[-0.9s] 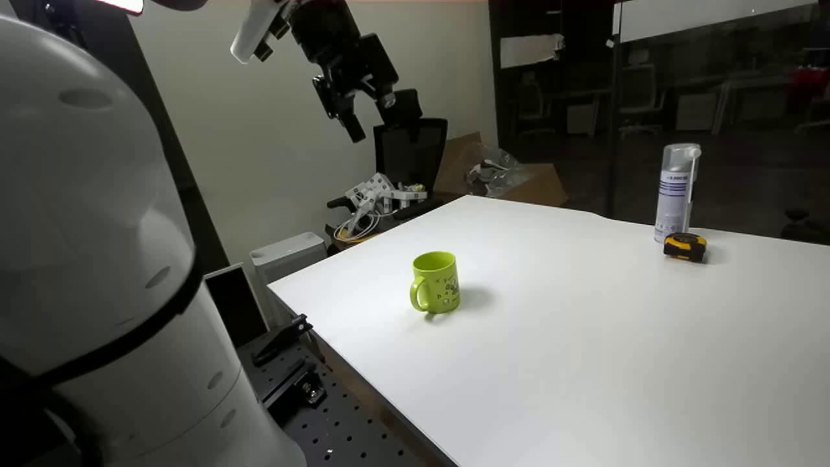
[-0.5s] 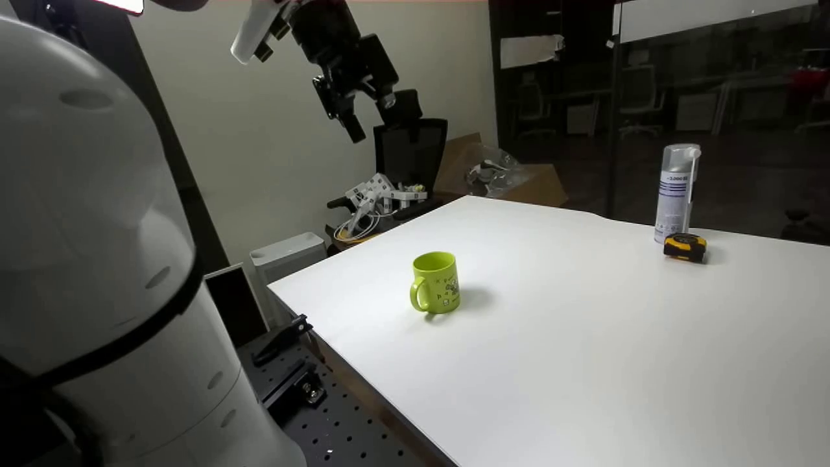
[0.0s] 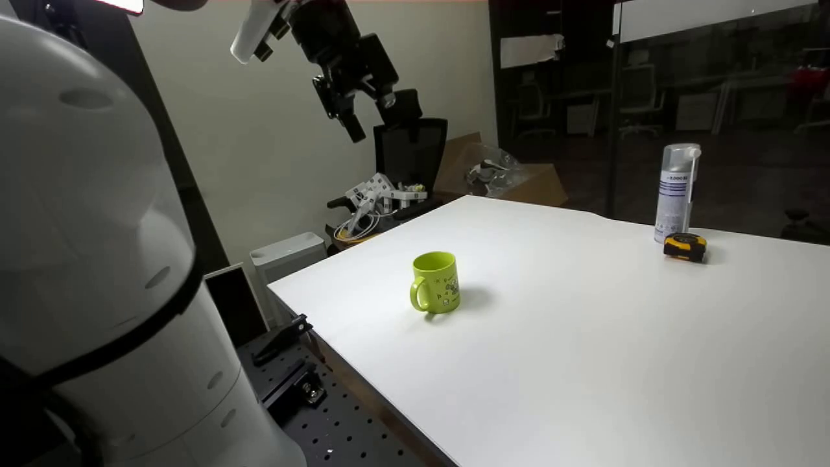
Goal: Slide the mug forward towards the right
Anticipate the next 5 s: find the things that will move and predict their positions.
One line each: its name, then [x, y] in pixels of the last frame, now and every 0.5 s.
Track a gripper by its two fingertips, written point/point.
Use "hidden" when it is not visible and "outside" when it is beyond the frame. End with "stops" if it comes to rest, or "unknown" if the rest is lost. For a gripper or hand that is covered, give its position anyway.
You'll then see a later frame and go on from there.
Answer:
gripper: [394, 124]/[362, 138] [406, 128]/[368, 136] [413, 164]/[371, 161] [446, 183]/[406, 182] [466, 218]/[427, 212] [478, 227]/[438, 222] [475, 250]/[437, 244] [470, 253]/[432, 248] [465, 262]/[426, 257] [465, 272]/[432, 268] [457, 277]/[444, 276]

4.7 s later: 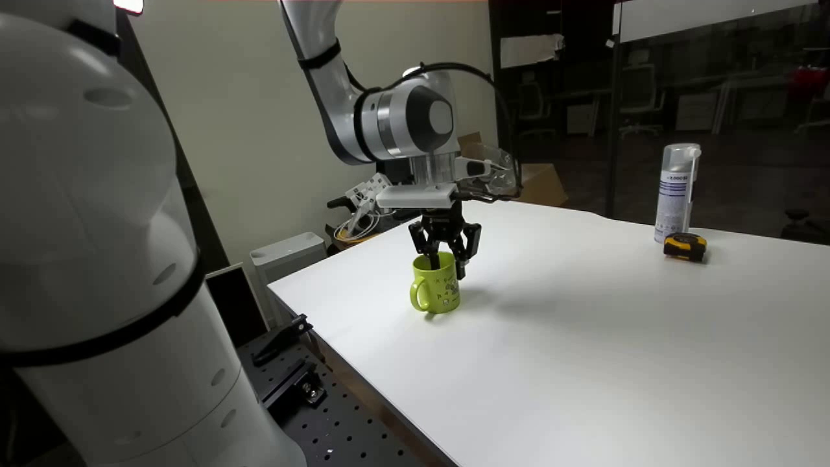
green mug: [434, 283] [433, 284] [432, 285] [433, 285] [438, 286] [475, 287] [510, 289] [524, 286] [537, 284] stops
gripper: [462, 276]/[437, 272] [452, 276]/[447, 275] [451, 275]/[447, 274] [452, 274]/[447, 274] [454, 276]/[450, 275] [496, 280]/[492, 279] [532, 285]/[528, 283] [556, 278]/[552, 276] [559, 277]/[555, 275] [559, 279]/[554, 277] [565, 285]/[544, 272]

